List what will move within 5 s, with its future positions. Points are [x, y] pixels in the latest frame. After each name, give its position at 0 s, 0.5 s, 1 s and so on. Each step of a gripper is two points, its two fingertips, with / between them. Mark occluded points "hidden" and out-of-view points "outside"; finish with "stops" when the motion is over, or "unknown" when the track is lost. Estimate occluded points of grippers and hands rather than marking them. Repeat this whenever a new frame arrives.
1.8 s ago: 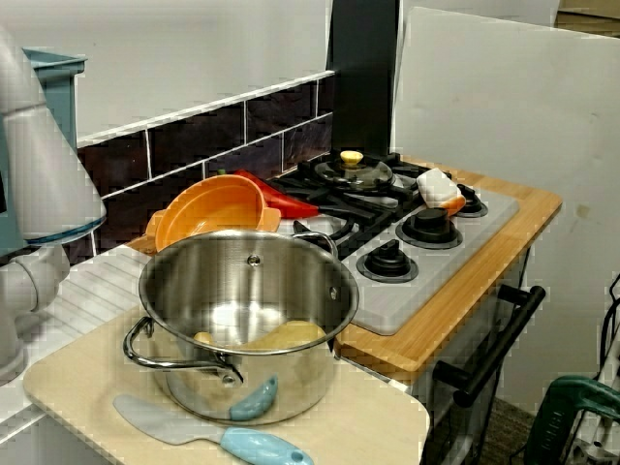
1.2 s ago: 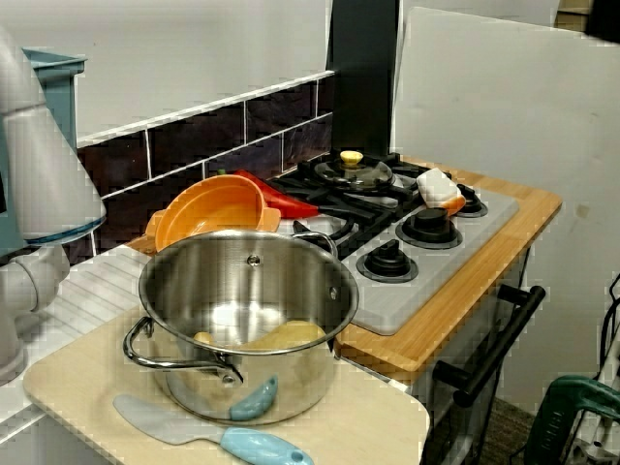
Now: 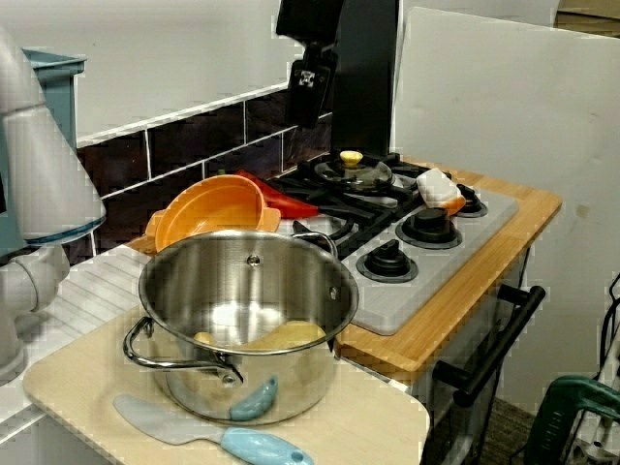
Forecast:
red chili pepper: [269, 198] [269, 198] [269, 198] [269, 198] [269, 198] [269, 198] [269, 198] [272, 198] [273, 186] [272, 171] [268, 152]
black robot gripper: [300, 126]/[316, 113] [283, 136]/[305, 124] [268, 145]/[298, 134] [256, 156]/[292, 146] [246, 170]/[282, 159] [237, 183]/[274, 171] [237, 191]/[274, 180] [241, 193]/[268, 183] [242, 178]/[268, 169] [241, 161]/[269, 151] [236, 142]/[264, 131]

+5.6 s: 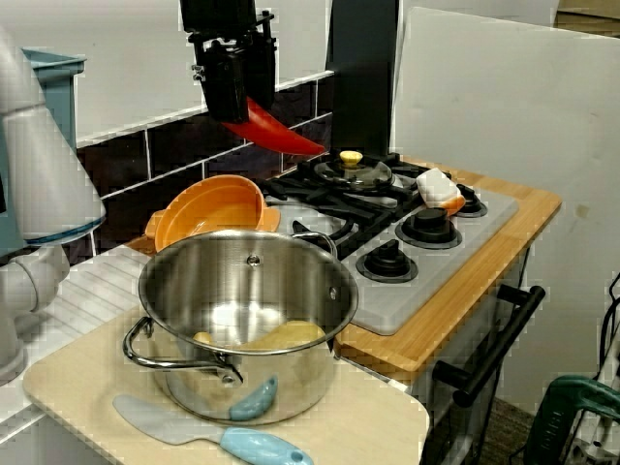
red chili pepper: [263, 129] [262, 151] [260, 174] [259, 196] [235, 272] [229, 318] [238, 334] stops
black robot gripper: [230, 120]/[260, 108] [227, 142]/[259, 128] [225, 164]/[258, 148] [222, 185]/[257, 168] [201, 227]/[239, 203] [210, 231]/[249, 205] [244, 205]/[281, 181] [272, 185]/[310, 172] [300, 165]/[338, 164] [329, 145]/[367, 155] [364, 138]/[406, 144]

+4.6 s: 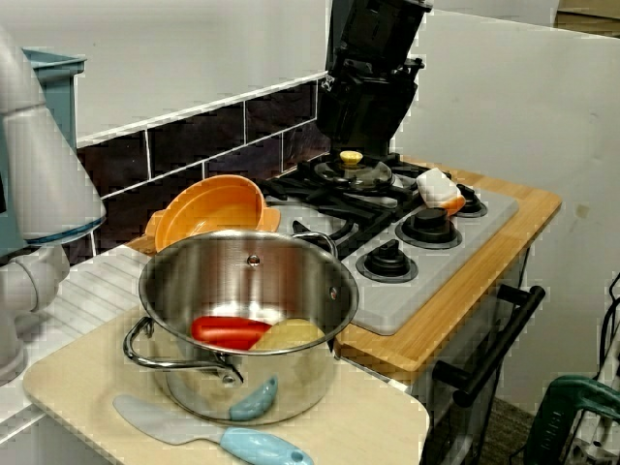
black robot gripper: [334, 141]/[373, 153] [372, 137]/[415, 142] [404, 140]/[449, 140] [429, 152]/[470, 152] [454, 165]/[492, 164] [445, 168]/[486, 164] [437, 172]/[480, 164] [431, 178]/[476, 168] [427, 187]/[473, 176] [427, 197]/[470, 187] [427, 205]/[469, 195]

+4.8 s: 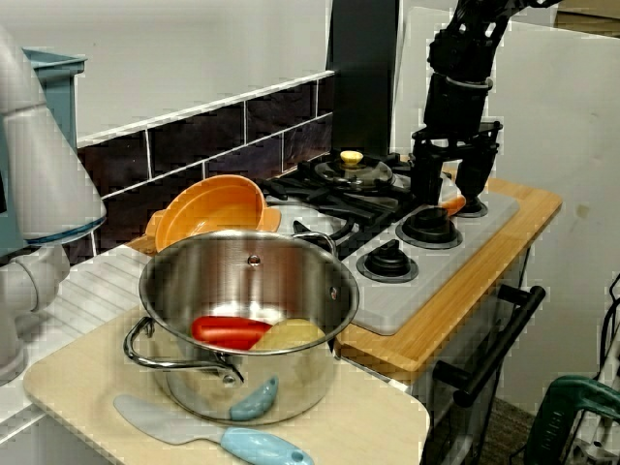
white and orange sushi: [440, 192] [441, 193] [438, 184] [434, 171] [430, 159] [388, 164] [345, 169] [313, 202] [288, 253] [272, 299] [282, 312]
black robot gripper: [426, 203]/[469, 193] [427, 208]/[470, 198] [426, 199]/[467, 188] [424, 186]/[462, 173] [422, 172]/[458, 159] [382, 180]/[420, 165] [342, 187]/[382, 171] [313, 207]/[352, 190] [291, 236]/[327, 219] [274, 259]/[310, 240] [282, 249]/[319, 229]

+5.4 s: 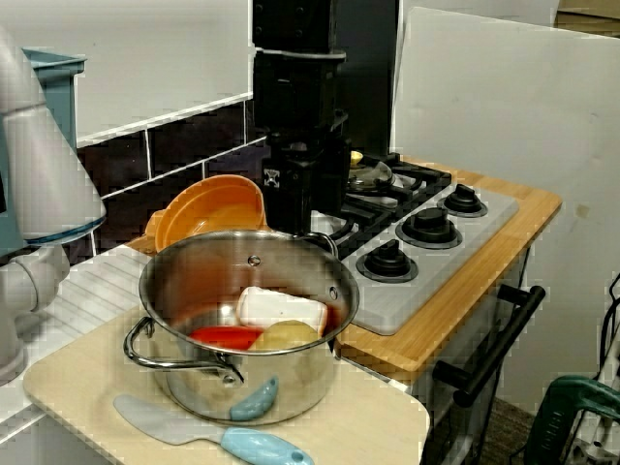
black robot gripper: [289, 232]/[328, 213] [281, 214]/[323, 195] [274, 196]/[317, 177] [265, 179]/[310, 161] [246, 170]/[293, 150] [234, 174]/[280, 153] [222, 179]/[268, 156] [212, 184]/[258, 161] [211, 195]/[257, 171] [210, 205]/[256, 182] [211, 215]/[258, 191]

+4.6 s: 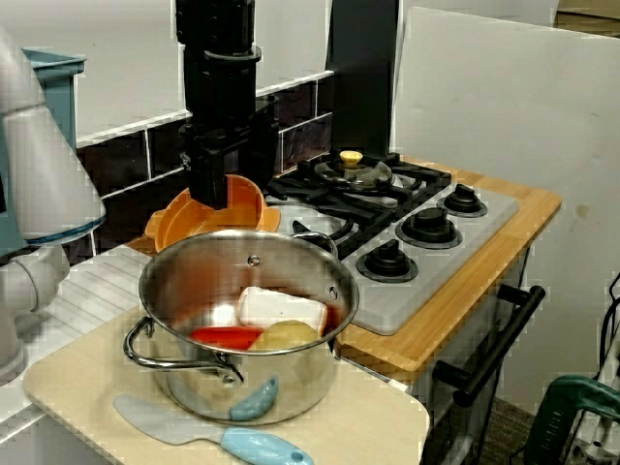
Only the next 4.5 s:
orange plastic pot: [213, 221] [213, 221] [205, 224] [198, 227] [202, 223] [213, 213] [225, 202] [247, 200] [270, 198] [296, 201]
black robot gripper: [210, 207]/[256, 184] [211, 217]/[258, 193] [221, 216]/[252, 199] [231, 213]/[246, 202] [235, 209]/[250, 198] [245, 198]/[261, 188] [256, 187]/[271, 177] [278, 185]/[293, 176] [300, 184]/[315, 175] [326, 188]/[341, 179]

